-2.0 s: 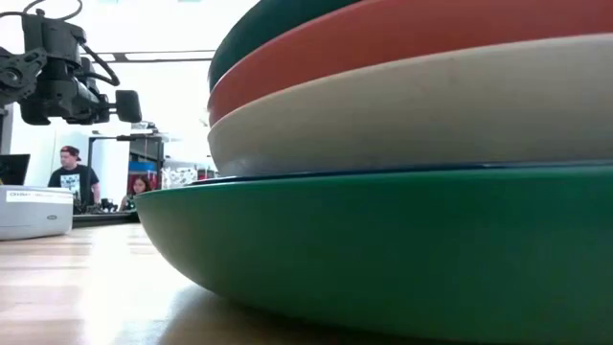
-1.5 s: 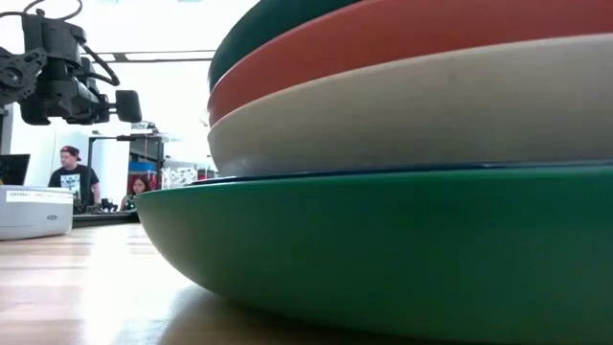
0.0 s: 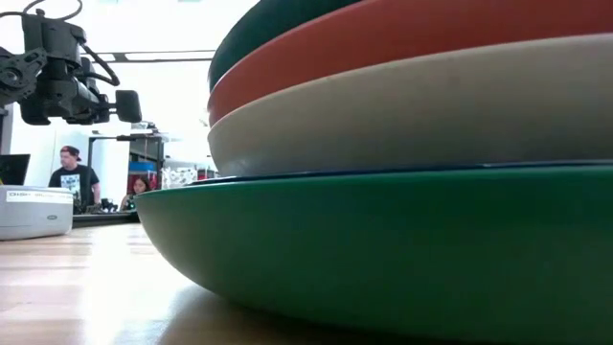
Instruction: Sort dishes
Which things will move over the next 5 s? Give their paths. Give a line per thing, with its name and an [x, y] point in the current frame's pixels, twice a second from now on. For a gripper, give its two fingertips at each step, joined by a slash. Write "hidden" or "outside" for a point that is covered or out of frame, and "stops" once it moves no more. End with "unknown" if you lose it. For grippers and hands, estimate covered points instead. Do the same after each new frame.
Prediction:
robot's left gripper: [100, 116]/[101, 116] [100, 116]/[101, 116] [97, 115]/[97, 115] [104, 89]/[105, 89] [193, 22]/[193, 21] [206, 23]/[206, 22] [241, 33]/[242, 32] [288, 43]/[288, 42] [320, 62]/[321, 61] [348, 78]/[354, 74] [333, 86]/[355, 73]
robot's right gripper: [495, 88]/[495, 88] [495, 88]/[495, 88] [494, 82]/[494, 82] [492, 61]/[492, 61] [487, 64]/[487, 64] [489, 50]/[489, 50] [503, 39]/[503, 39] [514, 53]/[514, 53] [508, 83]/[508, 83] [506, 84]/[506, 84] [518, 98]/[518, 98]

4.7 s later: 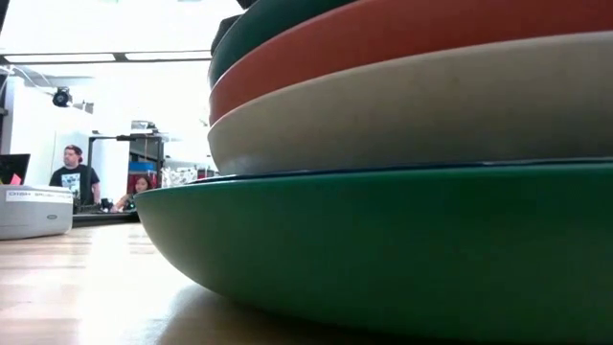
dark green plate: [431, 53] [431, 53] [431, 53] [431, 53] [431, 53] [431, 53] [429, 52] [425, 49] [410, 36] [394, 23] [377, 18]
red plate: [441, 81] [441, 81] [441, 81] [441, 81] [441, 81] [440, 81] [439, 81] [438, 80] [434, 76] [431, 71] [429, 69]
beige plate: [441, 120] [441, 120] [441, 120] [441, 120] [441, 120] [440, 120] [439, 120] [438, 119] [434, 113] [431, 108] [429, 105]
robot's left gripper: [344, 78]/[355, 71] [329, 89]/[356, 73] [339, 84]/[370, 61] [315, 98]/[348, 73] [276, 113]/[310, 88] [265, 124]/[302, 98] [260, 165]/[298, 149] [257, 160]/[285, 150] [264, 150]/[272, 148] [276, 112]/[276, 111] [306, 29]/[306, 29]
robot's right gripper: [511, 90]/[511, 90] [518, 103]/[518, 103] [520, 106]/[520, 106] [515, 99]/[515, 99] stops

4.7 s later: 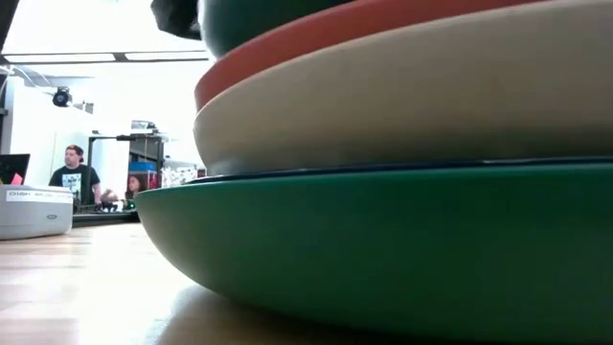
dark green plate: [388, 17] [370, 19] [353, 21] [337, 21] hidden hidden hidden hidden [333, 31] hidden hidden
robot's left gripper: [285, 84]/[286, 83] outside outside outside [293, 50]/[293, 50] [278, 71]/[278, 71] [289, 49]/[289, 49] [313, 18]/[313, 18] outside [315, 18]/[315, 18] [323, 76]/[323, 76]
robot's right gripper: [515, 102]/[515, 102] [515, 102]/[515, 102] [517, 106]/[517, 106] [516, 104]/[516, 104] [508, 108]/[508, 108] [499, 116]/[499, 116] [484, 99]/[484, 99] [487, 60]/[487, 60] [489, 68]/[489, 68] [489, 73]/[489, 73] [488, 84]/[488, 84]

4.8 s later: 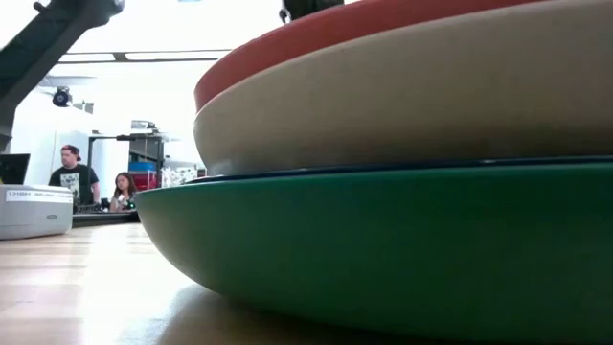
robot's left gripper: [319, 56]/[319, 56] [335, 91]/[335, 91] [336, 106]/[336, 106] [335, 115]/[335, 115] [332, 119]/[332, 119] [333, 131]/[333, 131] [333, 131]/[334, 135] [333, 126]/[337, 135] [332, 113]/[336, 123] [333, 69]/[337, 69] [314, 21]/[305, 7]
robot's right gripper: [489, 82]/[489, 82] [488, 87]/[488, 87] [488, 89]/[488, 89] [488, 89]/[488, 89] [488, 89]/[488, 89] [489, 90]/[489, 90] [489, 90]/[489, 90] [489, 90]/[489, 90] [489, 90]/[489, 90] [490, 57]/[490, 57] [454, 27]/[454, 27]

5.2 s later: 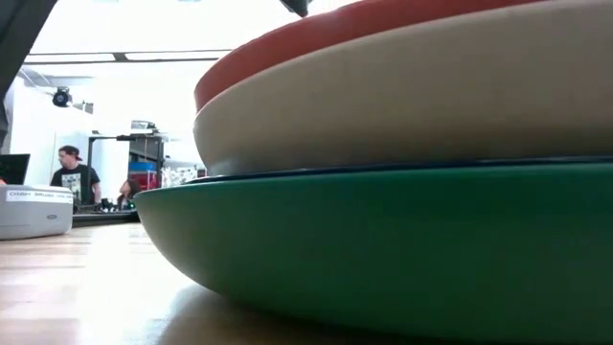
red plate: [429, 69] [429, 69] [429, 69] [429, 69] [429, 69] [434, 67] [439, 64] [448, 70] [464, 28] [446, 65] [427, 83]
beige plate: [429, 105] [429, 105] [429, 105] [429, 105] [429, 105] [434, 106] [439, 106] [448, 114] [464, 72] [446, 116] [428, 139]
robot's left gripper: [303, 13]/outside outside [250, 43]/[230, 33] [255, 71]/[235, 63] [261, 84]/[242, 79] [263, 84]/[245, 79] [263, 85]/[245, 80] [263, 85]/[245, 81] [272, 63]/[255, 57] stops
robot's right gripper: [429, 14]/[429, 14] outside [466, 12]/[466, 12] [485, 66]/[485, 67] [476, 108]/[464, 126] [444, 162]/[443, 171] [440, 173]/[439, 178] [438, 186]/[438, 187] [410, 100]/[410, 100] [394, 81]/[394, 81] [387, 156]/[386, 156]

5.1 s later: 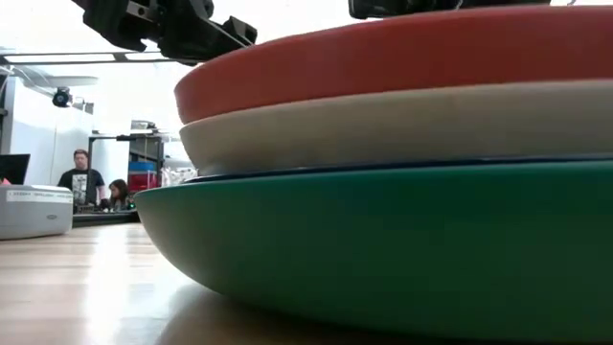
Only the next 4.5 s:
red plate: [423, 84] [429, 75] [420, 43] [426, 58] [426, 58] [421, 54] [395, 38] [410, 56] hidden [409, 3]
beige plate: [424, 141] [428, 124] [420, 92] [426, 103] [426, 103] [421, 100] [395, 83] [414, 112] [423, 116] [423, 116]
robot's left gripper: [268, 62]/[251, 55] [267, 65]/[250, 59] [266, 66]/[249, 61] [265, 71]/[247, 65] [265, 71]/[247, 66] [265, 71]/[247, 66] [265, 71]/[247, 66] [265, 71]/[247, 66] [264, 70]/[247, 65] [261, 49]/[244, 41]
robot's right gripper: [385, 157]/[384, 157] [373, 161]/[374, 161] [369, 185]/[370, 186] [382, 163]/[381, 168] [374, 170]/[374, 175] [372, 181]/[372, 185] [373, 180]/[373, 180] [376, 148]/[376, 148] [387, 56]/[387, 56] outside

